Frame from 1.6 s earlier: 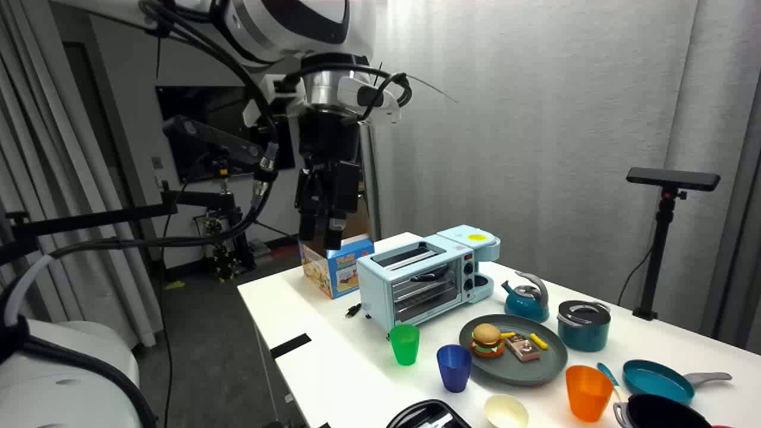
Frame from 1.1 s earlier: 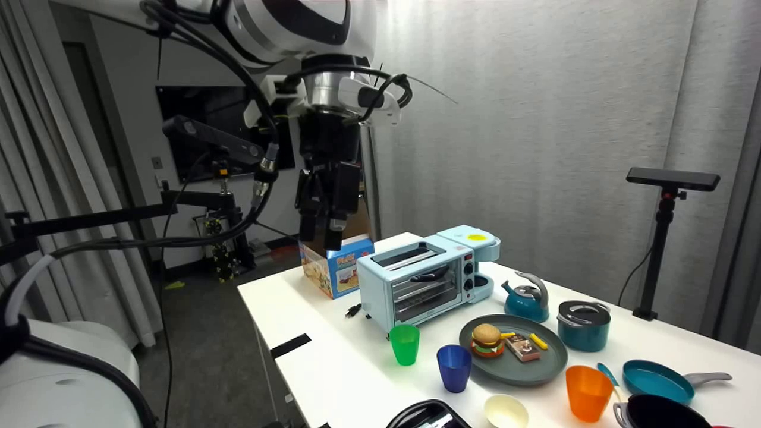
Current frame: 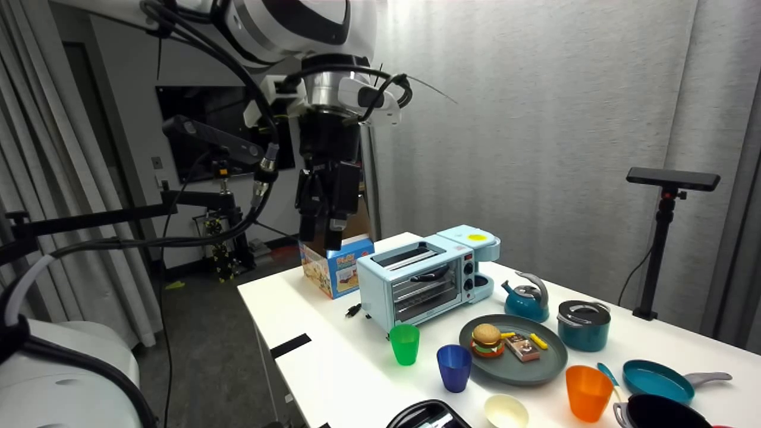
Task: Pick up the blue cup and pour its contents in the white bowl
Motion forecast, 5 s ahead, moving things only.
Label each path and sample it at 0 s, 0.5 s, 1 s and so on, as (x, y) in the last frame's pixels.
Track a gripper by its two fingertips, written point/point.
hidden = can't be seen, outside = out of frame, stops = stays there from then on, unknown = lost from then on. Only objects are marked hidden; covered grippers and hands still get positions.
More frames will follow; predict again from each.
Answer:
gripper: (334, 249)/(310, 241) (334, 249)/(310, 241) (334, 249)/(310, 241) (334, 249)/(310, 241) (334, 249)/(310, 241) (336, 250)/(312, 242) (351, 247)/(326, 238) (358, 247)/(330, 238) (358, 248)/(330, 238) (389, 265)/(359, 253) (411, 285)/(380, 270)

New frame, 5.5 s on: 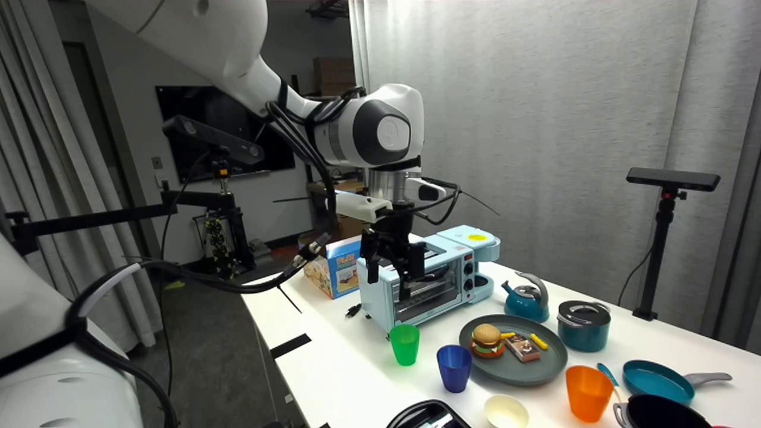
gripper: (406, 299)/(376, 283) (405, 298)/(376, 282) (412, 321)/(388, 302) (411, 348)/(395, 325) (420, 368)/(407, 343) (439, 363)/(426, 341) (434, 367)/(423, 346) (433, 370)/(422, 349) (431, 375)/(426, 352) (439, 378)/(438, 353) (450, 373)/(448, 349)

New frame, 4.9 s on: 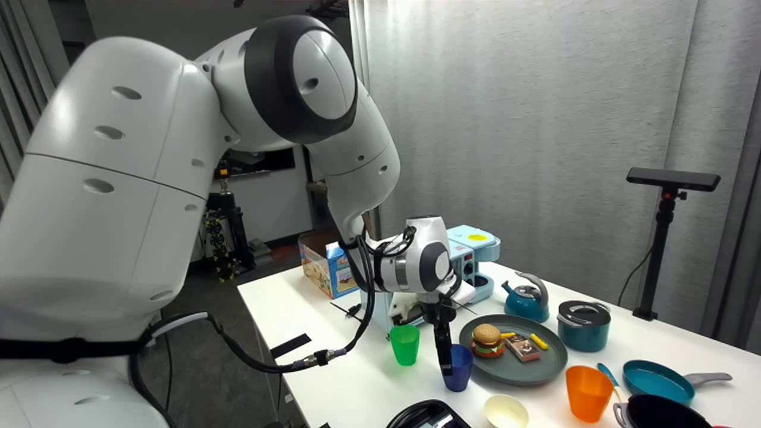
blue plastic cup: (455, 367) (456, 367) (456, 366) (458, 364) (457, 364) (457, 364) (458, 364) (459, 363) (474, 369) (499, 370) (508, 358)
gripper: (449, 373)/(446, 349) (447, 375)/(446, 352) (447, 376)/(444, 353) (449, 369)/(444, 349) (449, 375)/(444, 356) (454, 374)/(448, 356) (458, 370)/(452, 353) (459, 369)/(453, 355) (472, 378)/(468, 362) (495, 378)/(492, 358) (503, 373)/(502, 347)

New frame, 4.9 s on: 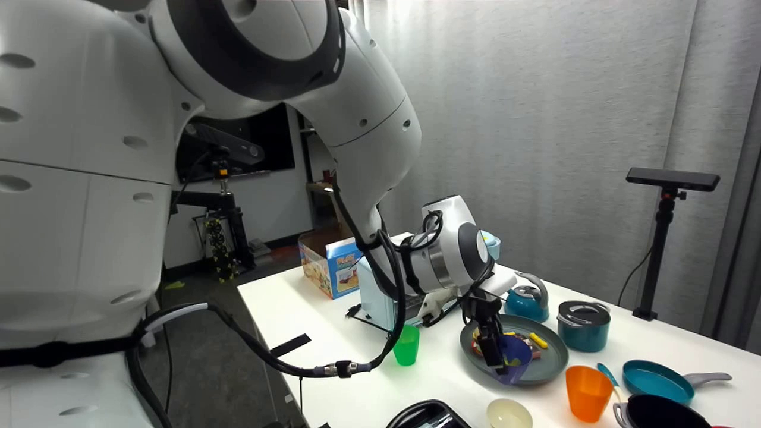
blue plastic cup: (510, 359) (493, 354) (479, 360) (479, 365) (483, 364) (486, 364) (484, 362) (478, 360) (483, 362) stops
yellow toy food pieces: (511, 363) (493, 360) (478, 364) (476, 370) hidden hidden hidden hidden hidden hidden hidden
gripper: (504, 372)/(503, 347) (485, 368)/(486, 340) (467, 379)/(473, 350) (466, 379)/(475, 350) (476, 376)/(488, 345) (472, 371)/(486, 340) (470, 377)/(485, 345) (465, 371)/(482, 340) (463, 368)/(481, 338) (464, 360)/(484, 331) (465, 349)/(486, 320)

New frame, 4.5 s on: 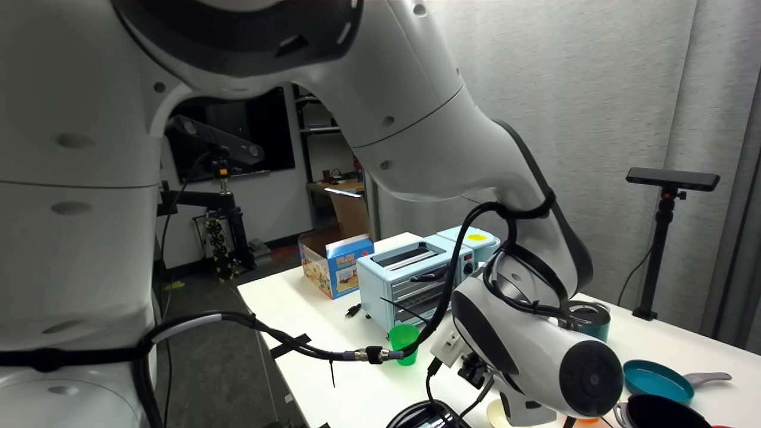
blue plastic cup: (487, 363) (489, 361) (490, 359) (491, 358) (490, 357) (488, 354) (480, 344) (471, 338) (463, 335) (456, 335) (455, 343)
gripper: (464, 361)/(484, 331) (465, 349)/(486, 320) (465, 340)/(486, 311) (466, 338)/(487, 310) (465, 338)/(486, 309) (460, 339)/(478, 309) (466, 351)/(478, 318) (467, 345)/(467, 312) (466, 347)/(457, 317) (463, 349)/(448, 326) (461, 353)/(446, 333)

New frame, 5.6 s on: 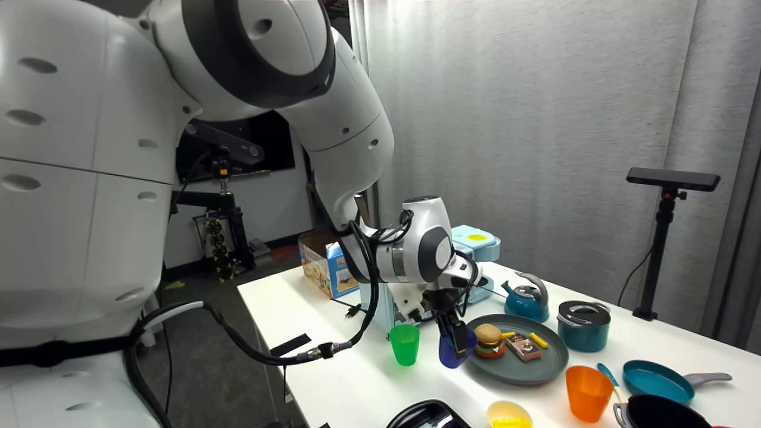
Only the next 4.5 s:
blue plastic cup: (457, 346) (452, 359) (450, 371) stops
gripper: (461, 356)/(446, 336) (455, 367)/(441, 348) (455, 380)/(440, 362) (456, 381)/(438, 360) (455, 379)/(438, 359) (461, 350)/(445, 330) (477, 326)/(459, 308) (487, 332)/(470, 313) (501, 356)/(487, 332) (512, 366)/(498, 339)

